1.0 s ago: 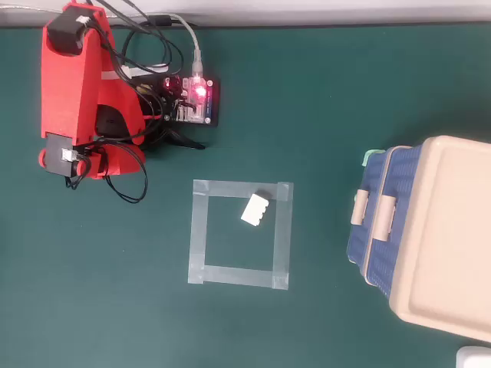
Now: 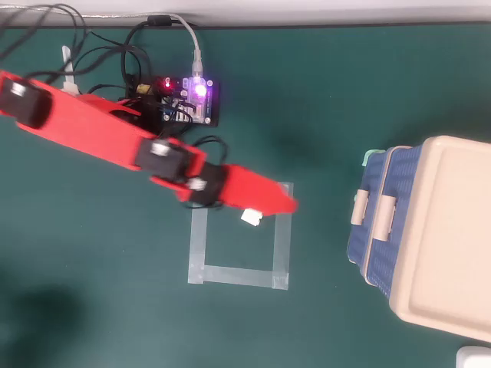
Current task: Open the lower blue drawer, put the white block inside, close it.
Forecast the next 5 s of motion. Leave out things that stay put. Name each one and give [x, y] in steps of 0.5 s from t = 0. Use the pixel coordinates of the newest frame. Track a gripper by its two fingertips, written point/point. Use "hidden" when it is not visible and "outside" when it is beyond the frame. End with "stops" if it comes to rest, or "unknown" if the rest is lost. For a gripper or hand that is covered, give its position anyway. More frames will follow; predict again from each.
white block: [255, 209] [255, 209] [255, 209] [255, 209] [255, 209] [255, 209] [255, 209] [258, 209] [303, 212] [360, 209] [355, 191]
blue drawer with beige handle: [400, 215] [400, 215] [398, 214] [388, 212] [351, 206] stops
gripper: [266, 197]/[281, 199] [340, 201]/[348, 198] [374, 199]/[380, 196] [360, 200]/[362, 199] [301, 199]/[303, 200] [226, 192]/[240, 201] [245, 205]/[264, 214] [250, 204]/[268, 212] [258, 216]/[268, 221] [352, 203]/[366, 208] [255, 175]/[279, 184]

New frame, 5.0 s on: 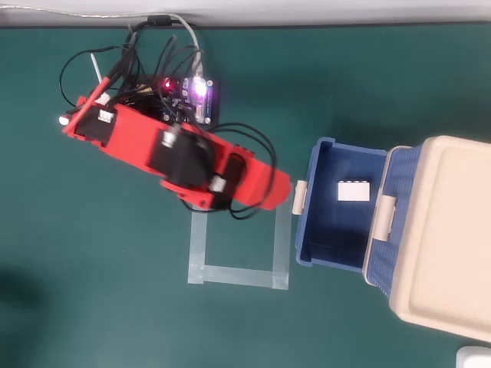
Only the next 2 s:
white block: [354, 191] [369, 194] hidden hidden hidden
blue drawer with beige handle: [345, 205] [374, 210] [397, 215] [402, 215] [402, 215]
gripper: [264, 178]/[288, 186] [297, 197]/[319, 205] [301, 207]/[324, 216] [85, 212]/[109, 214] [119, 163]/[139, 162]

